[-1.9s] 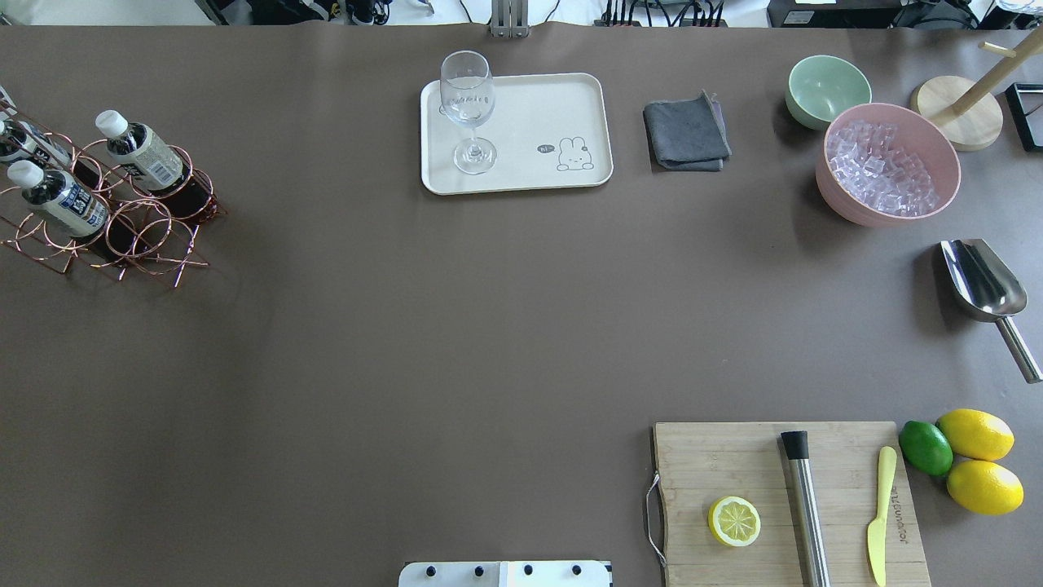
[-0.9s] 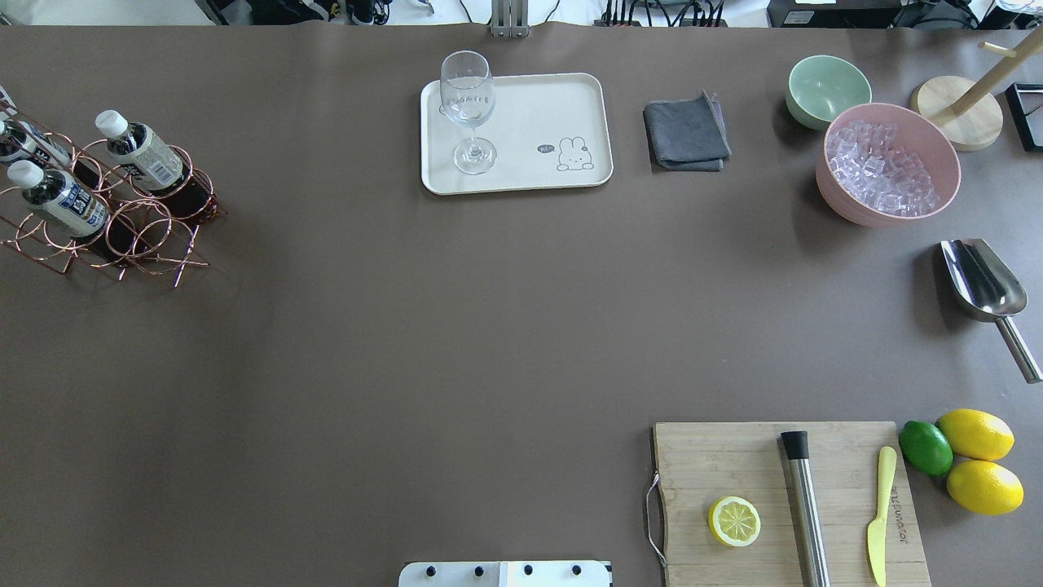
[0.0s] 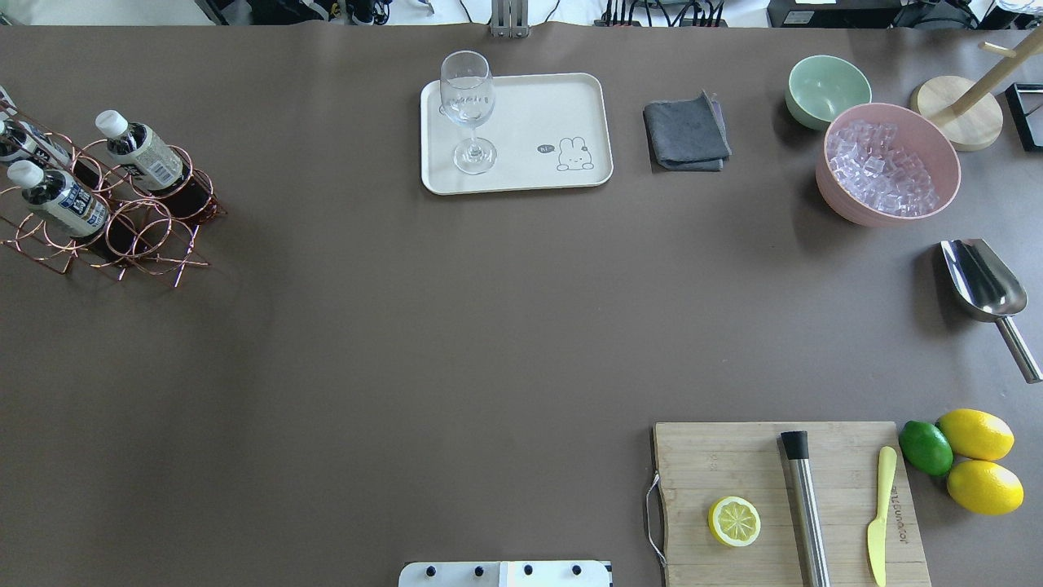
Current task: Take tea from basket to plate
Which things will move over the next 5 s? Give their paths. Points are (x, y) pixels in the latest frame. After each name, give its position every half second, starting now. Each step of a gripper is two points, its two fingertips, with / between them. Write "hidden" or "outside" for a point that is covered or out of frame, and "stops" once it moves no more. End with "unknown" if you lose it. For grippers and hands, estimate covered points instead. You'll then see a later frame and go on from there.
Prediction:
tea bottle with white cap: (78, 212) (78, 212) (78, 212) (78, 212) (78, 212) (78, 212) (78, 212) (78, 212) (78, 212) (75, 213) (56, 217)
tea bottle with white cap: (41, 157) (41, 157) (41, 157) (41, 157) (41, 157) (41, 157) (41, 157) (41, 157) (41, 157) (38, 157) (19, 162)

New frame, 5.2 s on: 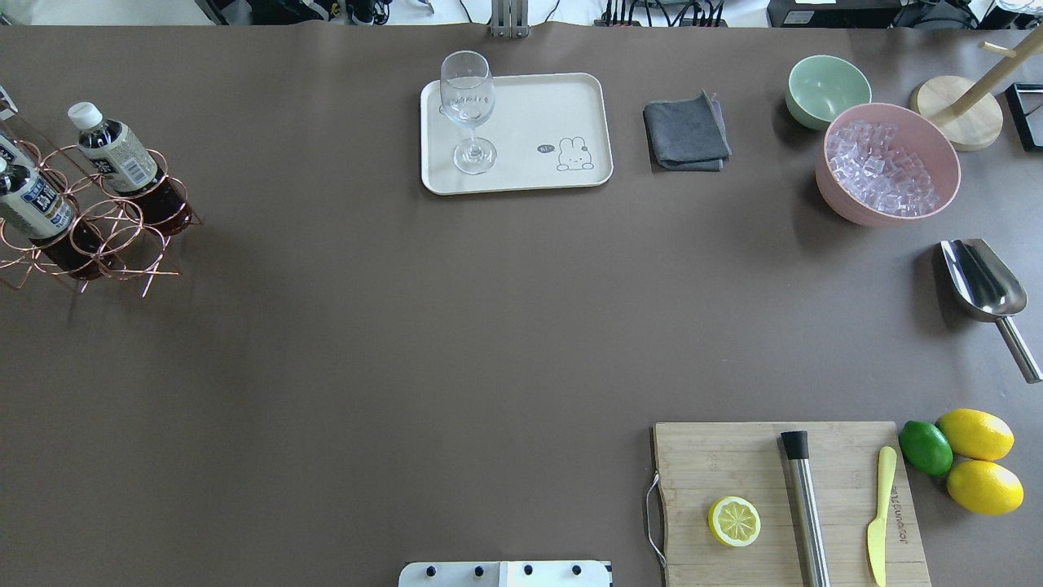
copper wire basket: (78, 214) (94, 191) (112, 175) (158, 179) (220, 204) (285, 234) (351, 264) (442, 279) (518, 292) (517, 308) (516, 324)
tea bottle with white cap: (134, 170) (147, 146) (168, 131) (226, 134) (289, 158) (352, 186) (415, 215) (500, 224) (571, 233) (573, 254) (576, 275)
tea bottle with white cap: (47, 218) (61, 194) (77, 178) (142, 189) (212, 216) (281, 246) (350, 275) (445, 292) (523, 307) (520, 324) (518, 341)
tea bottle with white cap: (10, 165) (23, 137) (40, 116) (93, 122) (155, 152) (219, 189) (282, 225) (369, 246) (440, 262) (442, 274) (444, 286)
robot's left gripper: outside outside outside (45, 49)/(41, 68) (145, 81)/(143, 99) (254, 124)/(255, 143) (350, 148)/(355, 167) (447, 180)/(454, 198) (510, 186)/(517, 205) (515, 204)/(520, 224) (516, 222)/(521, 241)
robot's right gripper: outside outside outside outside (985, 187)/(1033, 159) (936, 184)/(979, 155) (924, 188)/(966, 159) (925, 191)/(965, 161) (873, 176)/(913, 145) (781, 156)/(823, 123) (706, 158)/(750, 121)

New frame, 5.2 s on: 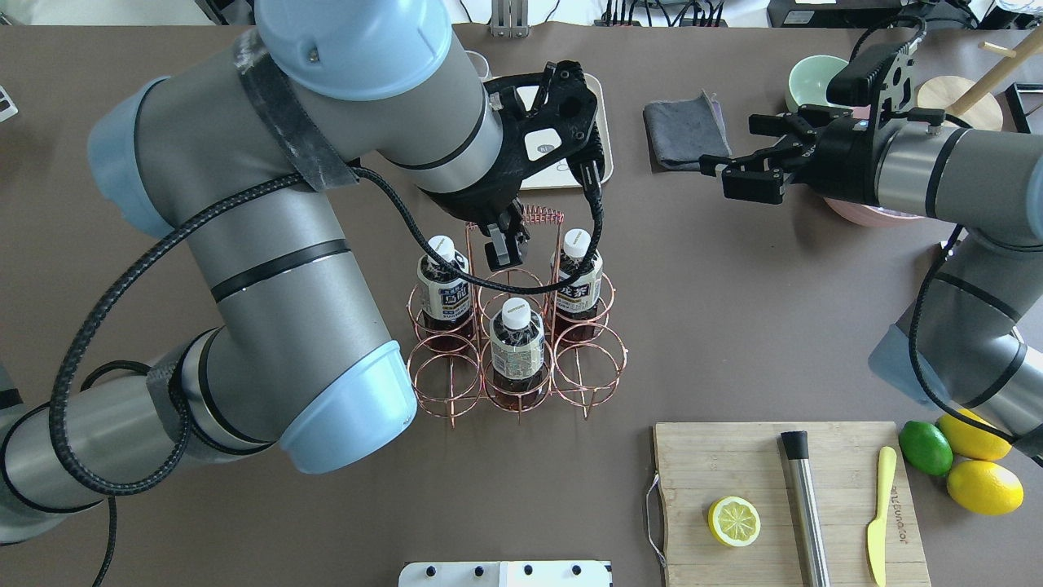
robot's left gripper: (519, 228)/(523, 247) (520, 237)/(524, 257) (518, 238)/(522, 258) (512, 236)/(516, 256) (501, 241)/(505, 260) stops
robot's right gripper: (686, 169)/(730, 132) (634, 229)/(675, 189) (599, 257)/(645, 215) (570, 270)/(619, 227) (565, 261)/(603, 229) (554, 244)/(588, 218) (552, 242)/(586, 217) (551, 251)/(585, 225) stops

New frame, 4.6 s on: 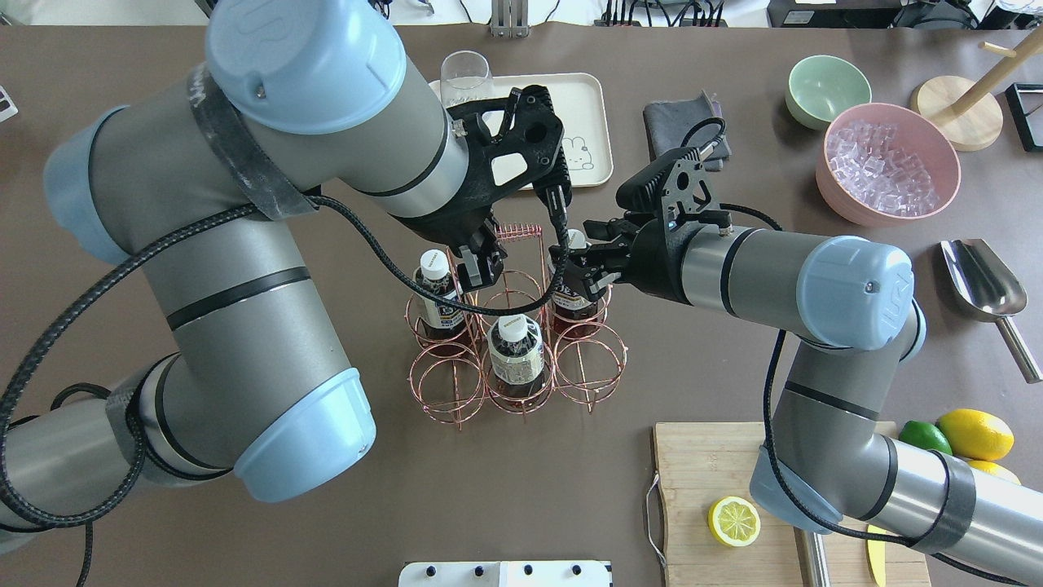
copper wire basket: (515, 336) (516, 336) (517, 335) (518, 333) (519, 332) (520, 331) (517, 330) (510, 327) (506, 312) (469, 277) (384, 214)
tea bottle with white cap: (575, 285) (575, 285) (576, 282) (579, 275) (581, 268) (578, 249) (578, 215) (584, 167) (632, 115) (649, 67) (623, 25)
tea bottle with white cap: (517, 357) (517, 357) (518, 356) (520, 354) (522, 351) (523, 351) (520, 351) (510, 350) (505, 336) (466, 299) (378, 230)
tea bottle with white cap: (440, 300) (440, 300) (440, 300) (440, 302) (440, 303) (439, 303) (437, 302) (432, 296) (427, 280) (389, 244) (304, 179)
robot's left gripper: (495, 242)/(498, 262) (495, 242)/(498, 262) (495, 242)/(499, 261) (494, 242)/(498, 262) (493, 243)/(496, 262) (493, 243)/(496, 263) (491, 243)/(495, 263) (476, 227)/(480, 247) (464, 216)/(469, 237) (417, 157)/(421, 177) (269, 67)/(271, 87)
robot's right gripper: (549, 251)/(579, 229) (550, 249)/(579, 227) (543, 243)/(572, 222) (546, 236)/(565, 223) (555, 214)/(574, 201) (547, 190)/(568, 177) (541, 160)/(562, 147) (560, 83)/(584, 72) outside outside outside

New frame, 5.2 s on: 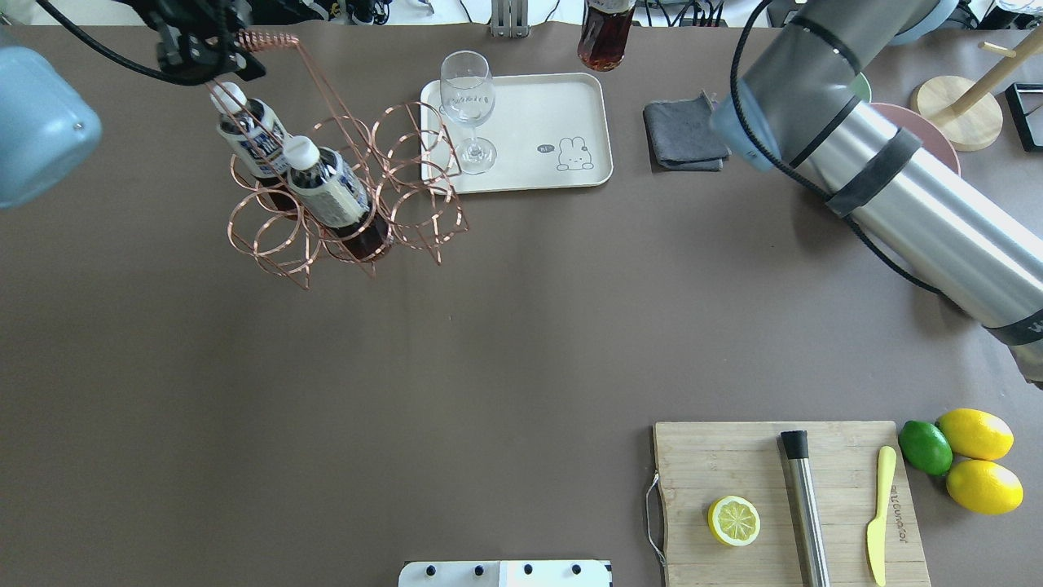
copper wire basket: (344, 184) (193, 155) (104, 162) (74, 163) (58, 169) (49, 176) stops
tea bottle with white cap: (611, 5) (561, 41) (559, 62) (573, 66) (565, 81) (560, 91) stops
tea bottle with white cap: (337, 197) (176, 166) (75, 170) (46, 170) (21, 174) (5, 179) (3, 183) (6, 184) stops
tea bottle with white cap: (264, 148) (108, 113) (12, 124) (3, 127) (3, 130) (3, 136) (3, 140) (3, 142) stops
robot's left gripper: (169, 41)/(170, 60) (12, 46)/(14, 65) outside outside outside outside outside outside outside outside outside
robot's right gripper: outside outside outside (561, 1)/outside (545, 20)/(565, 14) (541, 26)/(562, 20) (535, 34)/(555, 28) (523, 38)/(565, 26) (519, 32)/(576, 16) (563, 22)/(627, 5) (672, 84)/(741, 66)

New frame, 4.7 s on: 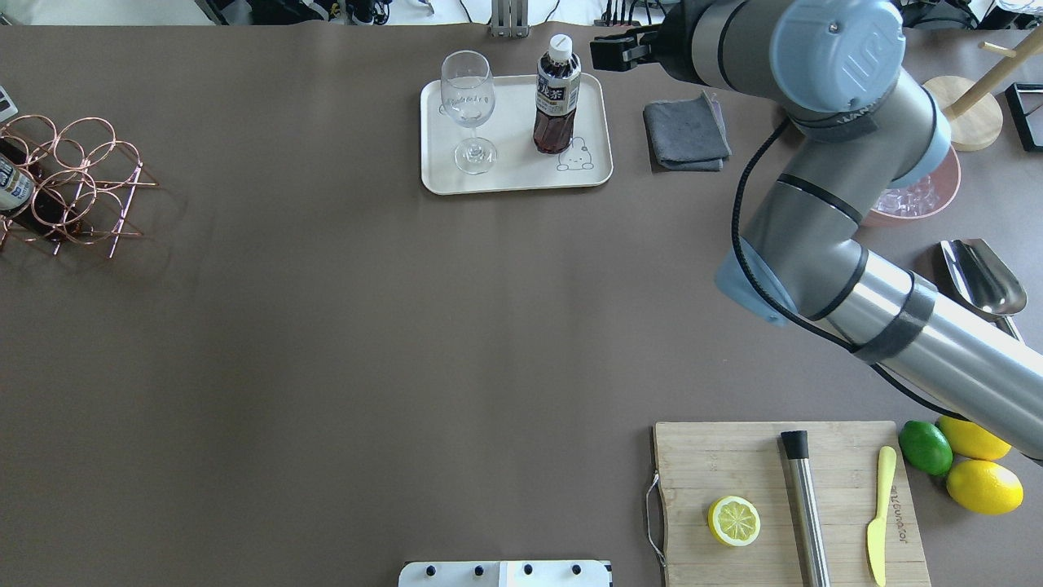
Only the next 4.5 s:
robot's right gripper: (599, 45)/(665, 28) (727, 97)/(797, 82) (897, 128)/(973, 124) outside outside outside outside outside outside outside

